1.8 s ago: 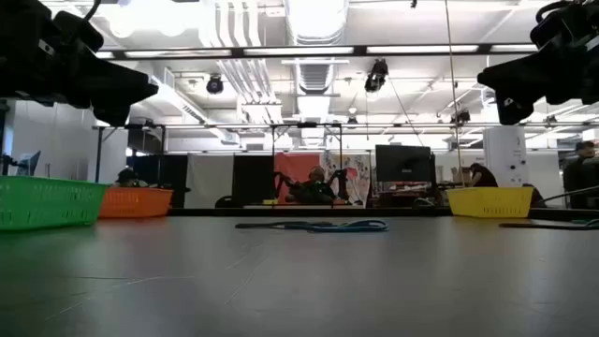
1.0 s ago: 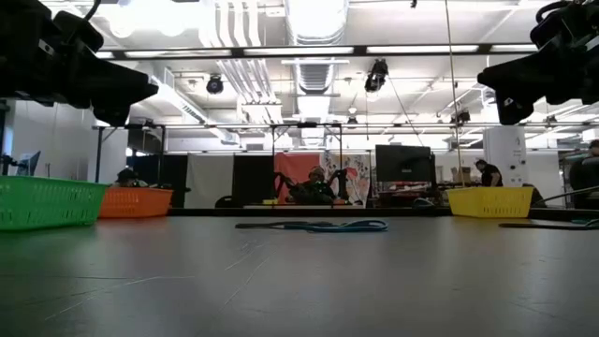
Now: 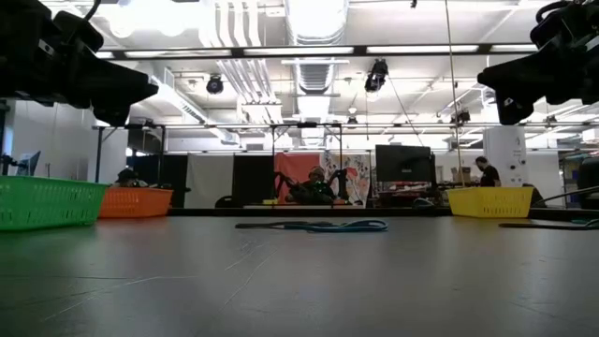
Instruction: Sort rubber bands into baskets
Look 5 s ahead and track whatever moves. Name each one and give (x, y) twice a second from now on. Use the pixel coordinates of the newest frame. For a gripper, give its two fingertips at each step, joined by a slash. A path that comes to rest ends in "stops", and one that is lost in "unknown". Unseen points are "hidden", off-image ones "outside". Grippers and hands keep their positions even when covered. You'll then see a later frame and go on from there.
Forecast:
right gripper: (477, 77)/(479, 81) (477, 77)/(479, 81) (477, 77)/(479, 81) (477, 77)/(479, 81) (477, 77)/(479, 81) (477, 77)/(479, 80) (477, 76)/(479, 80) (475, 70)/(477, 74) (461, 85)/(463, 88) (431, 132)/(433, 132) (401, 179)/(403, 177)

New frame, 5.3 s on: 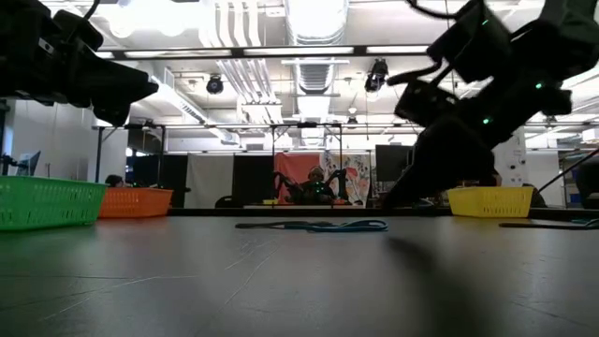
blue rubber band: (344, 227) (344, 227) (348, 226) (361, 219) (357, 196) (353, 172) (357, 175) (364, 196) (372, 216) stops
black rubber band: (307, 227) (307, 227) (311, 227) (332, 226) (353, 226) (375, 226) (384, 226) stops
right gripper: (383, 207)/(386, 203) (380, 231)/(379, 224) (389, 228)/(388, 225) (413, 213)/(412, 210) (399, 178)/(400, 176) (385, 143)/(387, 142) (377, 148)/(380, 148) (373, 181)/(377, 180) (369, 213)/(373, 212) (365, 215)/(369, 214) (359, 210)/(364, 209)

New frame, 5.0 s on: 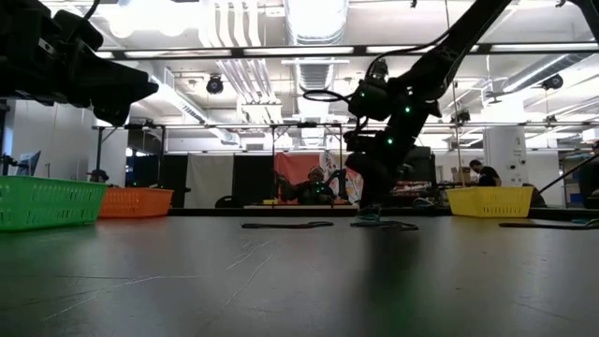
blue rubber band: (369, 219) (359, 220) (354, 220) (350, 221) (355, 220) (373, 204) (405, 182) (442, 161) (465, 168) (480, 201) hidden
right gripper: (359, 210)/(364, 209) (362, 210)/(371, 209) (362, 215)/(372, 214) (361, 222)/(369, 221) (366, 217)/(371, 217) (376, 192)/(380, 192) (405, 161)/(409, 161) (447, 134)/(451, 134) (474, 140)/(477, 140) (481, 195)/(485, 195) (465, 197)/(482, 196)

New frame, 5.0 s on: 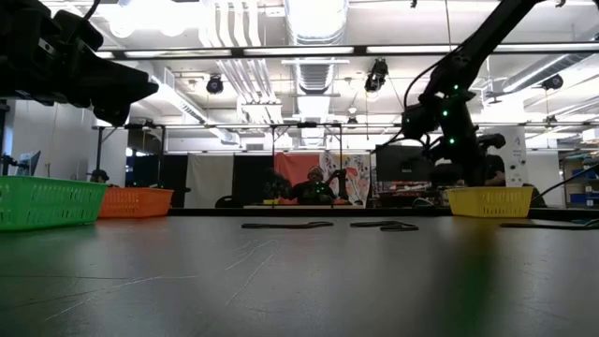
dark teal rubber band: (587, 222) (587, 222) (587, 222) (587, 222) (587, 222) (585, 222) (582, 222) (578, 222) (574, 222) stops
right gripper: (465, 197)/(482, 196) (466, 177)/(481, 171) (477, 148)/(491, 148) (566, 203)/(583, 197) (579, 218)/(593, 214) (576, 224)/(585, 222) (565, 220)/(574, 219) (558, 214)/(570, 213) (550, 208)/(565, 206) (574, 220)/(592, 217) (566, 222)/(582, 221)

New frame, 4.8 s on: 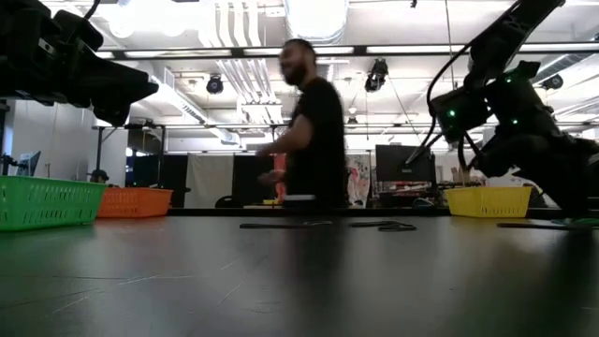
dark teal rubber band: (573, 222) (571, 223) (571, 223) (538, 219) (532, 215) (534, 219) (534, 221) (534, 221) (516, 220) (472, 219) (444, 207)
bright green rubber band: (589, 223) (583, 223) (582, 223) (572, 221) (570, 221) (570, 221) (570, 221) (569, 221) (555, 221) (537, 222) (532, 222)
right gripper: (573, 222)/(592, 220) (555, 223)/(568, 222) (550, 224)/(560, 223) (492, 210)/(496, 209) (425, 179)/(429, 178) (472, 198)/(487, 194) (503, 217)/(520, 213) (511, 224)/(519, 223) (477, 218)/(481, 218) (430, 215)/(434, 215) (417, 193)/(421, 193)

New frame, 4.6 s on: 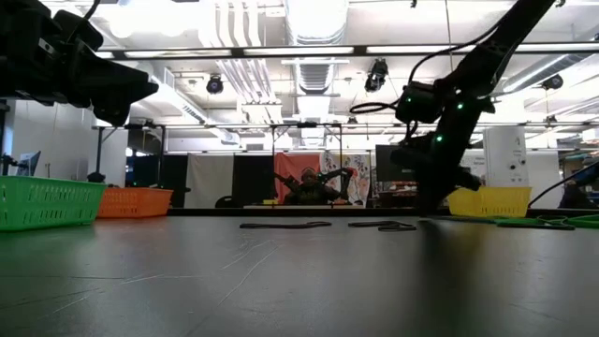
dark teal rubber band: (462, 219) (439, 204) (416, 188) (464, 157) (489, 181) (491, 191) (480, 202) hidden hidden hidden hidden
right gripper: (420, 215)/(425, 215) (416, 188)/(420, 187) (412, 160)/(416, 159) (459, 125)/(462, 124) (474, 153)/(477, 152) (479, 171)/(483, 170) (468, 189)/(472, 189) (465, 194)/(480, 193) (428, 147)/(444, 144) (403, 120)/(402, 109) (437, 119)/(440, 117)

